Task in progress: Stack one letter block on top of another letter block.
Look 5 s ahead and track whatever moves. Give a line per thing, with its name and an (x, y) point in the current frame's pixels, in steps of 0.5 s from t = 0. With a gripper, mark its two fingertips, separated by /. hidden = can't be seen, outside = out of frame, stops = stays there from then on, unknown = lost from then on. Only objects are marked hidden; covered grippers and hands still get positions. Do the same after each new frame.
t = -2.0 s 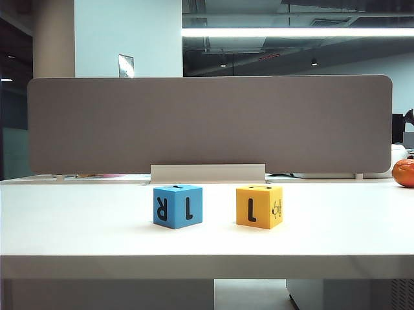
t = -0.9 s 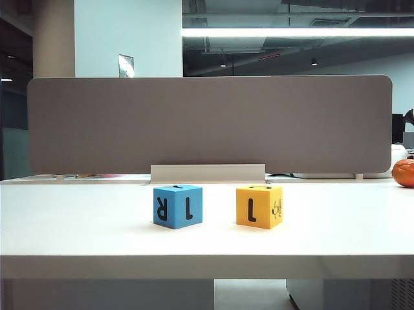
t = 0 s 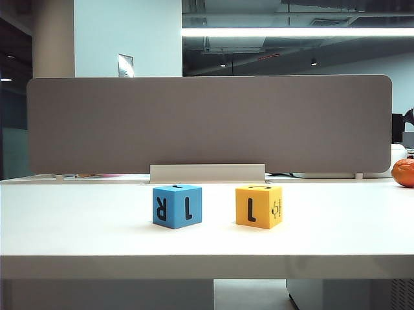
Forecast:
blue letter block: (178, 206) (178, 206) (178, 206) (178, 206) (178, 206) (178, 206) (178, 206) (178, 206) (180, 206) (197, 156) (235, 118)
robot's left gripper: outside outside outside (99, 63)/(100, 63) (145, 111)/(149, 109) (161, 154)/(195, 146) (152, 186)/(192, 182) (158, 211)/(200, 215) (175, 198)/(196, 200) (191, 150)/(209, 149) (227, 112)/(247, 108)

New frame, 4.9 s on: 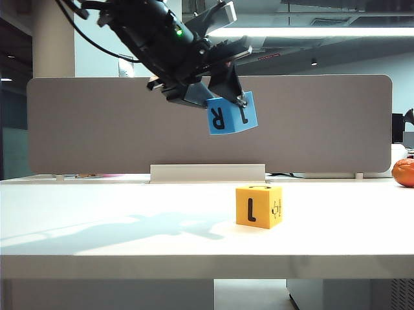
blue letter block: (232, 114) (252, 143) (257, 162) (257, 166) (256, 168) stops
robot's left gripper: (223, 109)/(243, 105) (243, 145)/(263, 142) (252, 161)/(277, 159) (248, 162)/(275, 159) (244, 164)/(287, 161) (237, 144)/(283, 137) (262, 68)/(267, 66) (192, 20)/(193, 19) (117, 10)/(118, 10) outside outside

